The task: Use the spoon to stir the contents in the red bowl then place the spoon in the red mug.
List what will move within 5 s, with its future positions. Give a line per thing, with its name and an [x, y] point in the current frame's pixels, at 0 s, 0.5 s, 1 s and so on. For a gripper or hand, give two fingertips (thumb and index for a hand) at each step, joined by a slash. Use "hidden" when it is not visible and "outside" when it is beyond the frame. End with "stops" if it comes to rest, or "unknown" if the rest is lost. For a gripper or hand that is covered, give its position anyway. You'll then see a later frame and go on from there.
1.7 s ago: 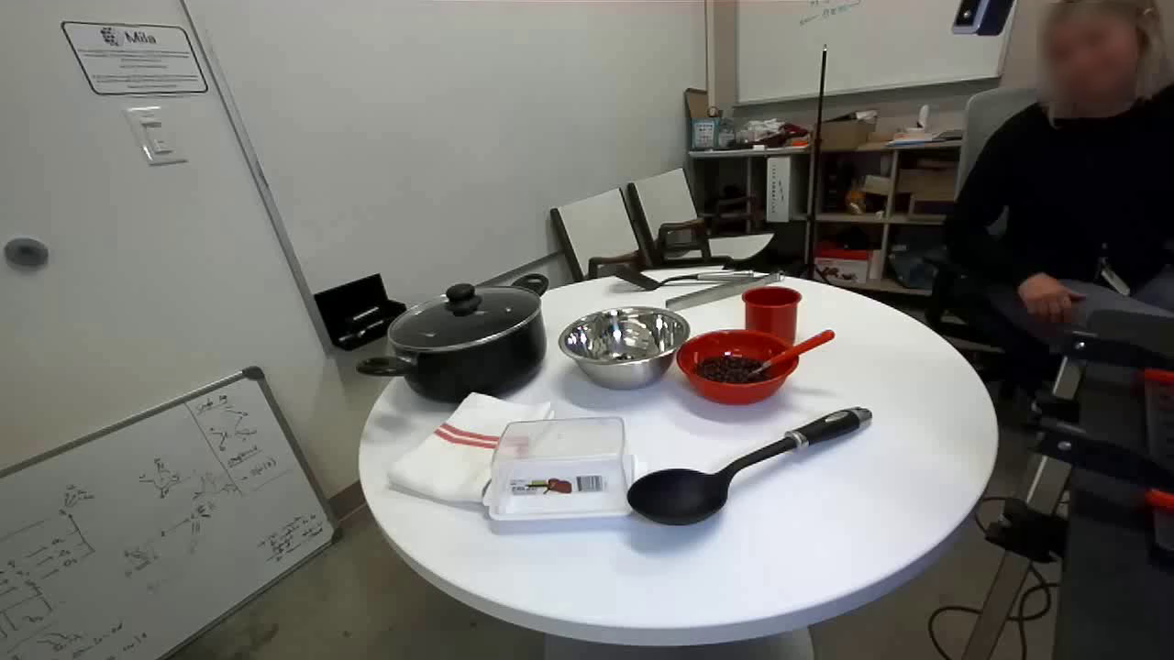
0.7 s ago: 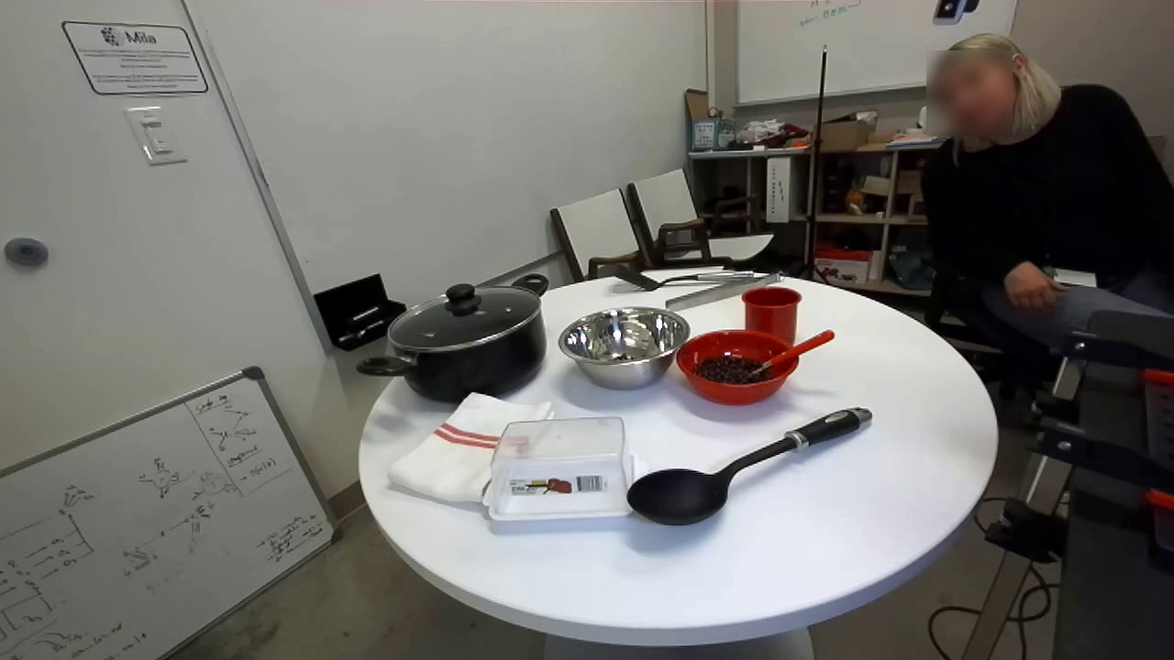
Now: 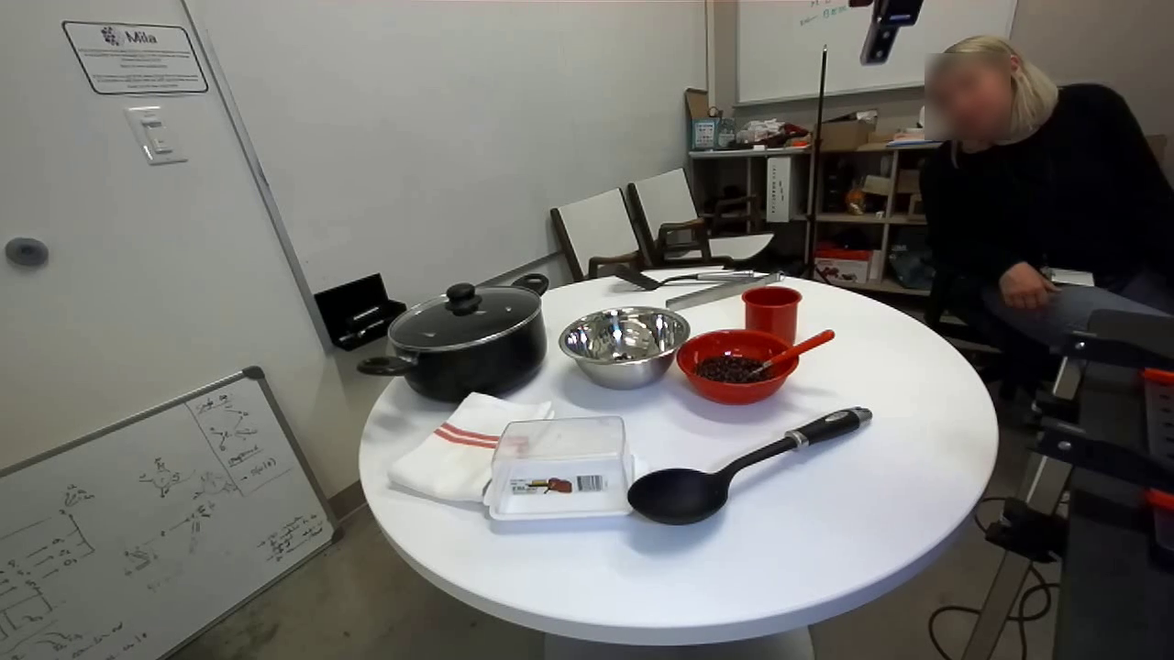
gripper: [855, 4]/[866, 59] [842, 70]/[860, 125] [842, 76]/[857, 122] [842, 76]/[857, 122] [842, 76]/[857, 122] [842, 76]/[857, 122] [843, 61]/[858, 122] [843, 85]/[848, 113] [861, 125]/[862, 126] [849, 132]/[850, 133] [823, 113]/[830, 143]

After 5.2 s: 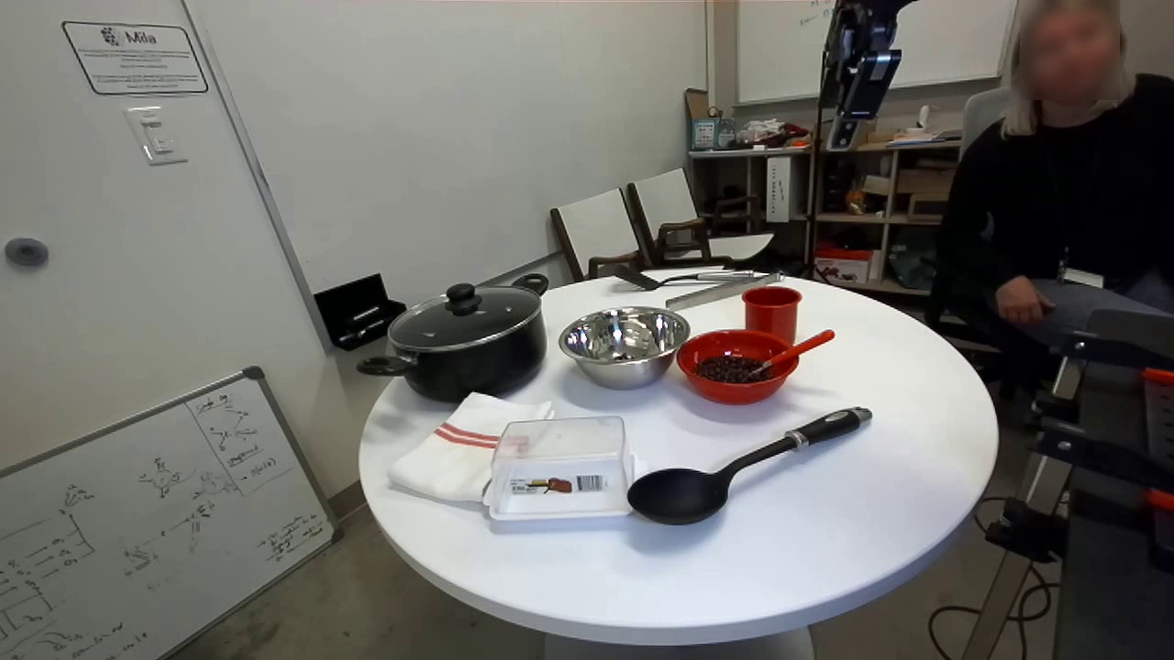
human hand: [1053, 304]/[1035, 321] [1120, 292]/[1093, 323] [1160, 293]/[1151, 318] [1171, 294]/[1167, 317] stops
gripper: [822, 105]/[831, 144] [819, 119]/[821, 133] [821, 126]/[821, 126] [820, 120]/[820, 121] [798, 99]/[798, 100] [815, 143]/[813, 152] [817, 169]/[816, 221] [817, 200]/[833, 263] [821, 224]/[847, 285] [800, 220]/[823, 283] [797, 236]/[814, 299]

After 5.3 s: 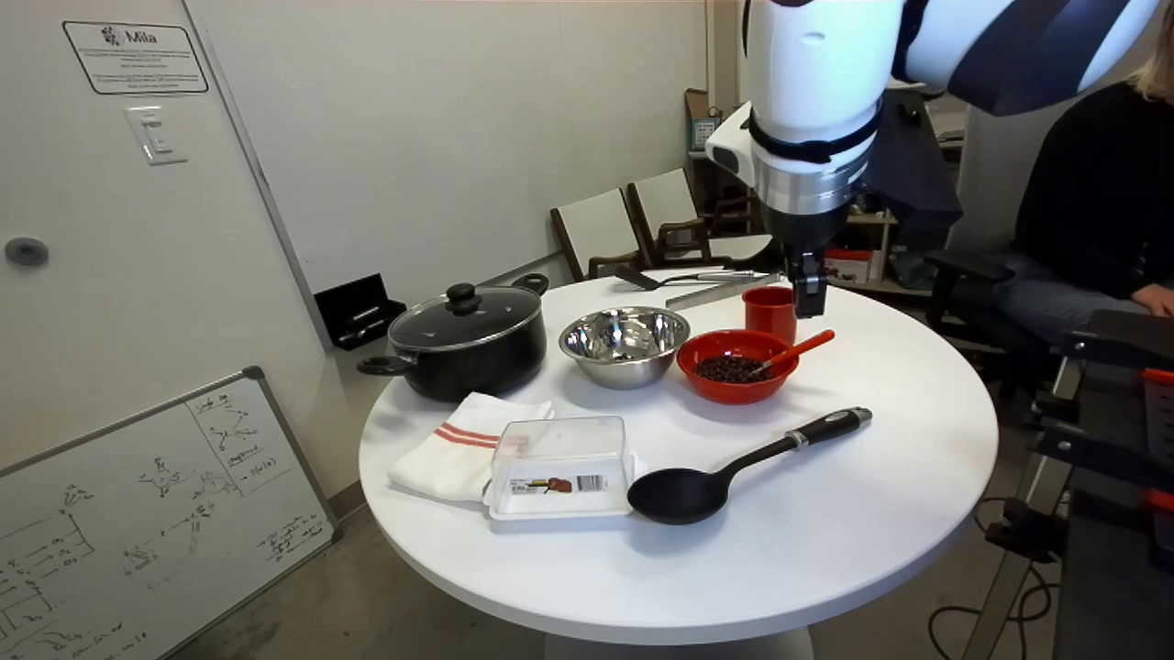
gripper: [788, 249]/[797, 312] [800, 274]/[802, 336] [811, 306]/[814, 365] [813, 309]/[822, 368] [809, 313]/[824, 371] [798, 312]/[815, 369] [786, 311]/[798, 366] [781, 318]/[794, 372] [778, 325]/[791, 371] [779, 337]/[790, 371] [780, 343]/[788, 370]

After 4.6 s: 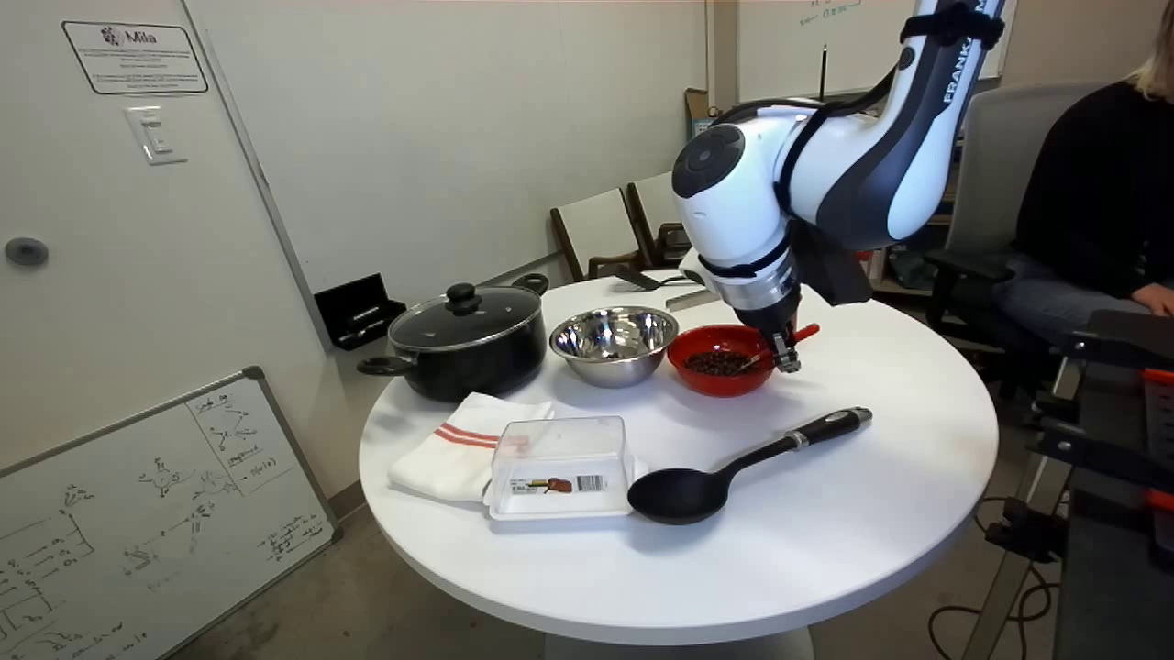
red-handled spoon: [769, 350] [768, 350] [763, 352] [763, 342] [763, 332] [785, 325] [783, 335] [786, 342] [791, 347] [801, 350] [806, 351]
gripper: [780, 341]/[789, 369] [779, 344]/[787, 370] [776, 351]/[779, 359] [778, 346]/[781, 355] [780, 325]/[783, 334] [802, 317]/[805, 326] [806, 328]/[808, 337] [827, 343]/[827, 352] [817, 343]/[816, 351] [833, 347]/[833, 355] [842, 349]/[841, 357]

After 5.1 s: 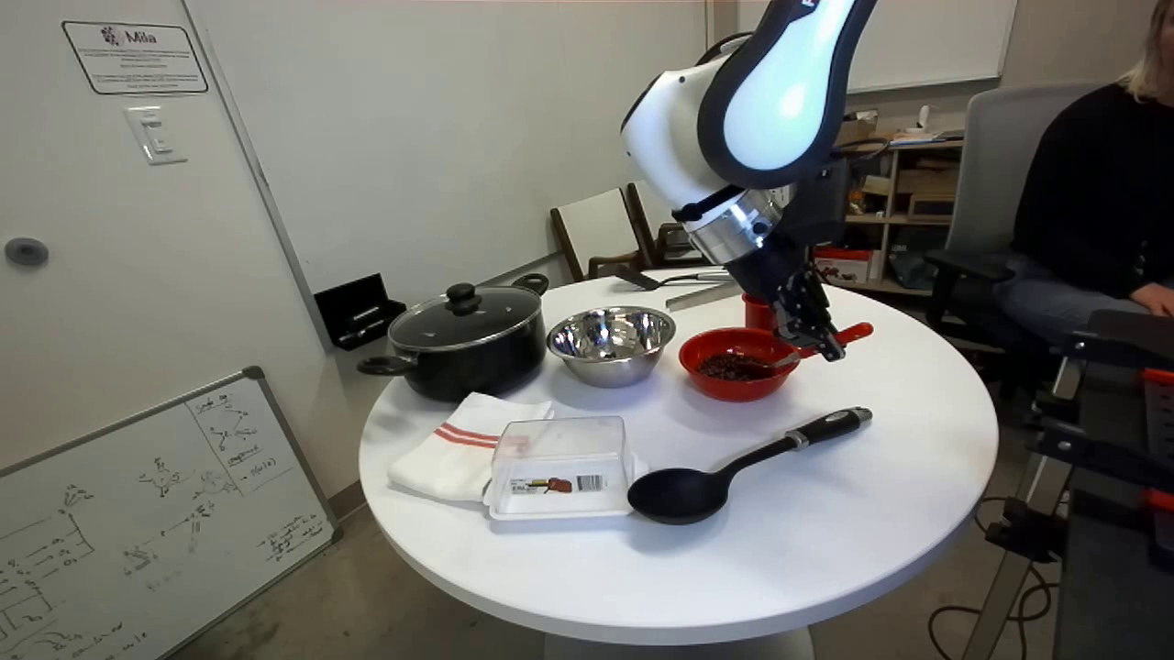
red-handled spoon: [805, 352] [774, 331] [782, 339] [776, 342] [777, 352] [782, 347] [780, 341] [766, 347] [764, 344] [771, 337] [781, 329]
gripper: [837, 348]/[836, 356] [802, 330]/[800, 337] [815, 336]/[814, 343] [810, 337]/[809, 344] [804, 352]/[804, 359] [814, 342]/[813, 349] [824, 326]/[822, 333] [802, 338]/[800, 345] [787, 346]/[786, 353] [802, 330]/[802, 337] [810, 318]/[810, 325]

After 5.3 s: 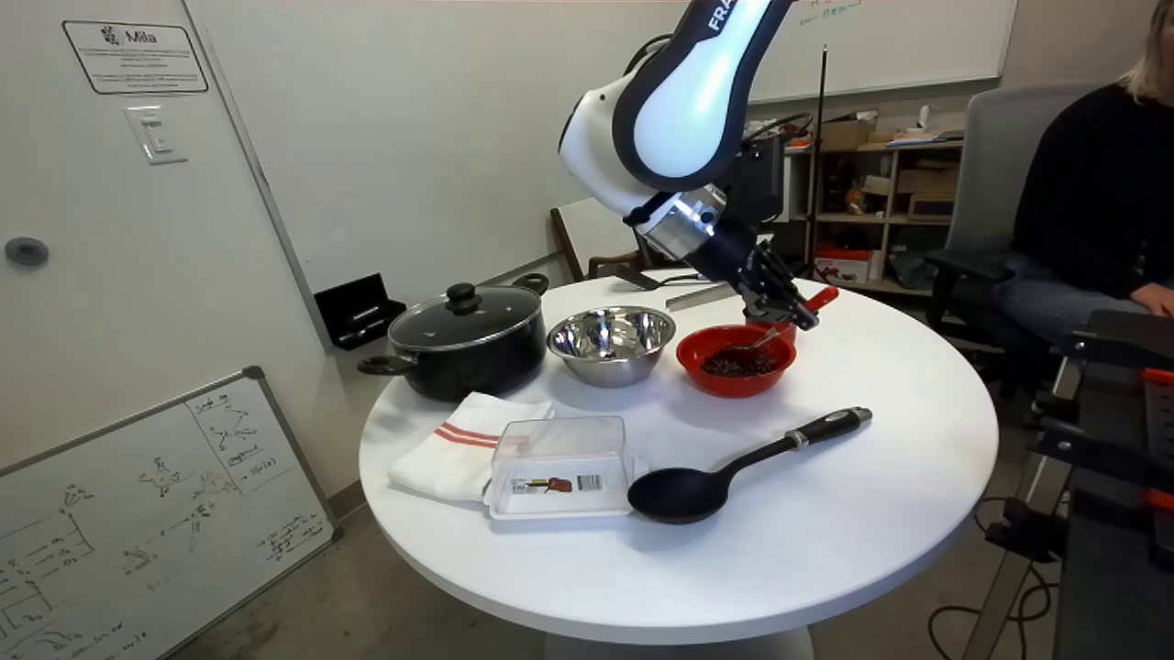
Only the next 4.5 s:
red-handled spoon: [783, 325] [789, 333] [786, 336] [772, 333] [761, 343] [764, 349] [788, 335] [788, 330] [766, 336] [745, 343]
gripper: [811, 316]/[811, 323] [822, 328]/[822, 335] [819, 324]/[819, 332] [797, 319]/[796, 326] [789, 338]/[788, 345] [792, 347]/[792, 354] [823, 323]/[824, 331] [816, 316]/[817, 323] [796, 325]/[796, 333] [775, 342]/[775, 349]

